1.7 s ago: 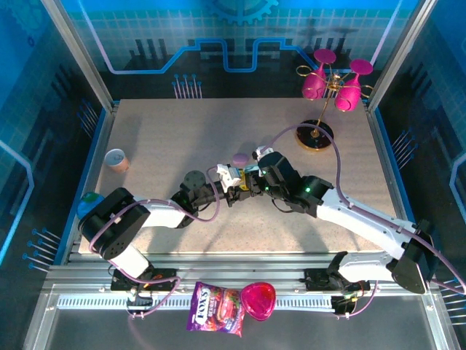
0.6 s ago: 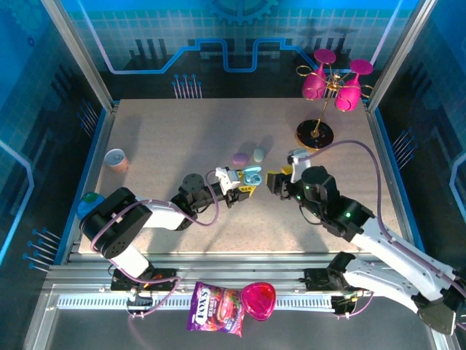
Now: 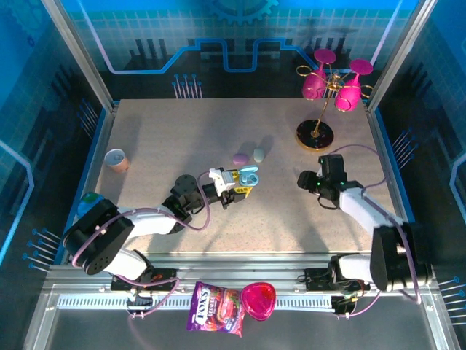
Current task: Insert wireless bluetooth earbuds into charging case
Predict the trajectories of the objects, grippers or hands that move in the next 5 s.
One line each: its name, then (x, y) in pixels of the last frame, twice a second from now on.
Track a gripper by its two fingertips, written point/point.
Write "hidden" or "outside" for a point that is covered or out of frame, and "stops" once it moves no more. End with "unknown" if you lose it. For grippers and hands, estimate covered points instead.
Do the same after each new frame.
light blue wireless earbud: hidden hidden (301, 183) hidden hidden (295, 201) (294, 202) (292, 204) (291, 205) stops
robot's right gripper: (304, 176)/(316, 181) (293, 165)/(306, 169) (291, 172)/(305, 176) (289, 183)/(302, 186) (287, 190)/(299, 193) (291, 186)/(305, 187) (288, 191)/(301, 193) (282, 196)/(292, 197) (286, 193)/(296, 196) (287, 196)/(295, 199) (286, 198)/(295, 200)

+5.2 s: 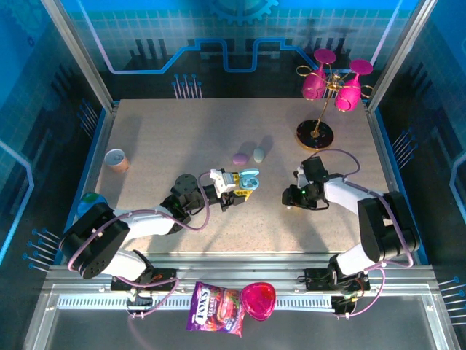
light blue wireless earbud: (289, 206) (287, 206) (286, 206) hidden (249, 174) (245, 176) (239, 179) (239, 180) (239, 181) (239, 183) hidden
robot's right gripper: (286, 198)/(294, 200) (287, 200)/(292, 201) (287, 200)/(290, 200) (280, 185)/(284, 184) (262, 173)/(265, 171) (250, 170)/(252, 168) (248, 174)/(251, 171) (246, 176)/(252, 170) (246, 167)/(260, 156) (243, 162)/(260, 155) (248, 171)/(263, 165)

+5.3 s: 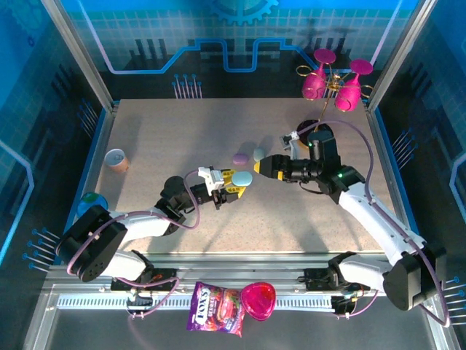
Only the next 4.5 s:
light blue earbud charging case: (242, 179) (248, 177) (253, 176) (259, 175) (265, 189) (269, 193) stops
robot's left gripper: (242, 176)/(245, 185) (242, 174)/(245, 183) (241, 174)/(244, 183) (232, 177)/(243, 203) (227, 194)/(235, 221) (220, 188)/(232, 212) (164, 169)/(190, 178) (156, 168)/(181, 172) (152, 161)/(177, 162) (153, 160)/(177, 162)
robot's right gripper: (256, 164)/(266, 167) (246, 167)/(247, 175) (244, 172)/(244, 175) (263, 170)/(265, 172) (267, 184)/(270, 187) (271, 185)/(282, 190) (287, 157)/(313, 155) (306, 155)/(332, 153) (305, 163)/(330, 161) (306, 161)/(331, 160)

